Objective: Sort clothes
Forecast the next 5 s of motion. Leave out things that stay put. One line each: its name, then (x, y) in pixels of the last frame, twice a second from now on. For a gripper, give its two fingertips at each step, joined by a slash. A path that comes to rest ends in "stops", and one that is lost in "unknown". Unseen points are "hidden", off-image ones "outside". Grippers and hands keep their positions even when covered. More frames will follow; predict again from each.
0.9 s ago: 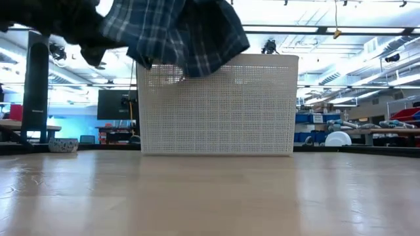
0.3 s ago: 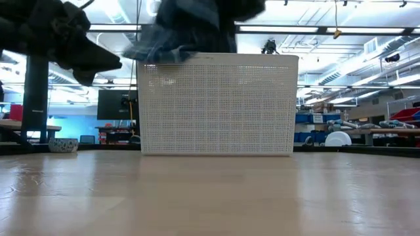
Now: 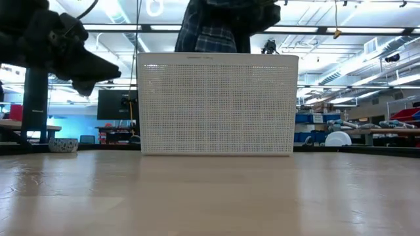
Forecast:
blue plaid garment: (222, 30) (233, 43) (230, 52) (225, 75) (222, 88) (222, 90) (223, 90) hidden hidden hidden hidden
robot's left gripper: (118, 70)/(116, 65) (111, 66)/(108, 62) (103, 58)/(99, 54) (103, 56)/(100, 52) stops
robot's right gripper: outside outside (227, 7)/(228, 8) (218, 40)/(219, 41) (227, 76)/(229, 77) (232, 43)/(237, 47) (242, 34)/(247, 38) (207, 100)/(207, 100) (207, 101)/(209, 102) (230, 11)/(232, 15) (275, 19)/(275, 24)

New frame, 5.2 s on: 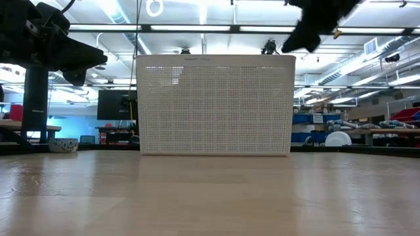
robot's right gripper: (282, 44)/(281, 49) (298, 86)/(296, 90) (311, 95)/(309, 99) (316, 82)/(314, 86) (320, 78)/(317, 81) (325, 74)/(322, 77) (320, 81)/(320, 83) (319, 73)/(319, 76) stops

